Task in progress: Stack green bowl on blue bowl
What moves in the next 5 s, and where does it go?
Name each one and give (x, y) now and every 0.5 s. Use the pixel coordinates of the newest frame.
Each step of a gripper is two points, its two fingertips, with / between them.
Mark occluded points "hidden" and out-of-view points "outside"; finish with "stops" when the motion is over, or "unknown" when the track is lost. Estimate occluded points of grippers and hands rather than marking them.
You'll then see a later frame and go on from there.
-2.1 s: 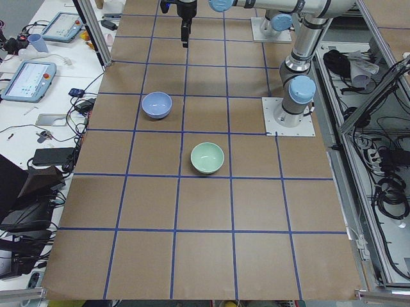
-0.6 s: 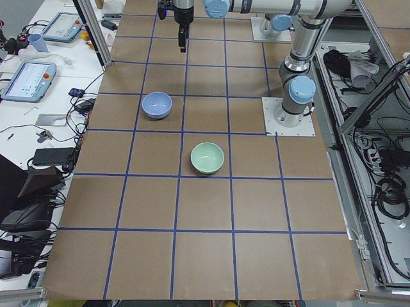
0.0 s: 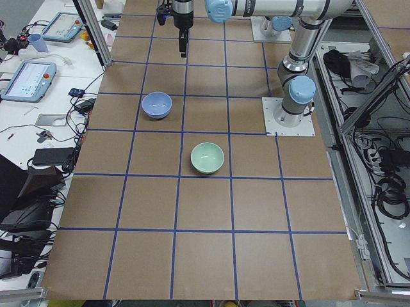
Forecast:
robot's left gripper: (184, 58)/(185, 45) (183, 76)/(185, 61) (190, 118)/(192, 100) (199, 152)/(202, 133) (204, 176)/(207, 157) (207, 182)/(209, 164) (205, 180)/(206, 164) (205, 180)/(205, 163) (205, 181)/(205, 162) (206, 181)/(207, 163) (206, 178)/(207, 166)

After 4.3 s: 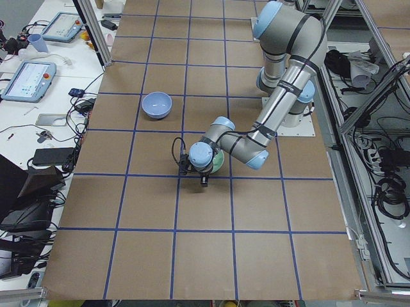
green bowl: (208, 158) (208, 157) (208, 156) (208, 155) (208, 153) (205, 143) (198, 128) (179, 99) (168, 92) (158, 91) (155, 93)
robot's left gripper: (206, 181)/(206, 163) (206, 180)/(207, 164) (207, 174)/(207, 168) (208, 171)/(208, 169) (208, 168)/(209, 166) (206, 162)/(206, 160) (197, 144)/(197, 143) (178, 114)/(178, 112) (162, 105)/(162, 103) (153, 104)/(153, 102) (154, 107)/(154, 105)

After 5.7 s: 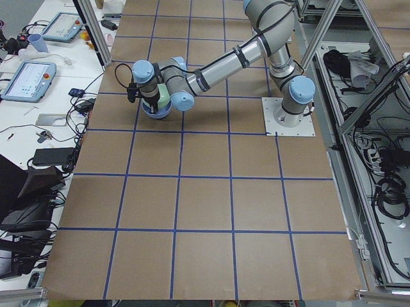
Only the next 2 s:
robot's left gripper: (157, 111)/(157, 109) (157, 114)/(158, 105) (163, 100)/(165, 84) (170, 62)/(174, 49) (184, 47)/(188, 35)

